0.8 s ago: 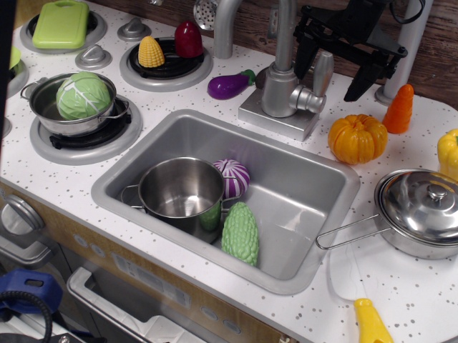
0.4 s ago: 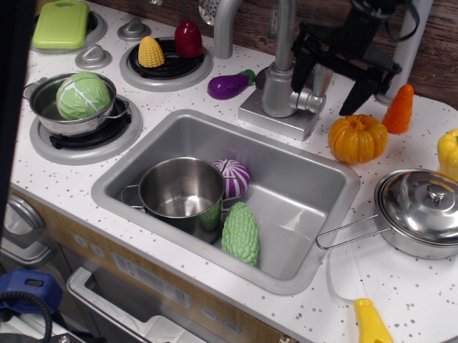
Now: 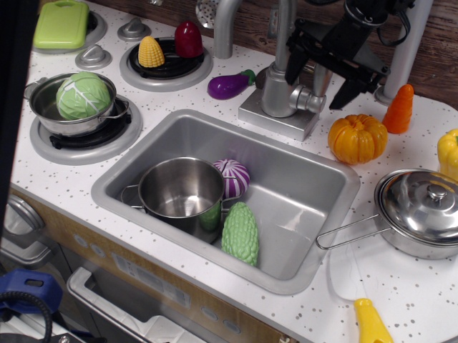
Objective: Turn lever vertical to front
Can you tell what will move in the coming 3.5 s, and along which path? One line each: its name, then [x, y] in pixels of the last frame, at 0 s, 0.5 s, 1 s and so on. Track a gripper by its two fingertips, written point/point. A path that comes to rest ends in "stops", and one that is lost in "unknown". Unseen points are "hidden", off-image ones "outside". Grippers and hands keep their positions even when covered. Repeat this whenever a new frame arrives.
silver faucet lever: [323, 74] [323, 74] [322, 75] [321, 78] [320, 80] [316, 88] [311, 102] [309, 109]
black robot gripper: [289, 84]/[333, 109] [294, 76]/[338, 97] [298, 73]/[340, 90] [301, 78]/[336, 90] [304, 82]/[332, 89] [300, 96]/[326, 100] [294, 119]/[320, 122] [292, 129]/[319, 131]

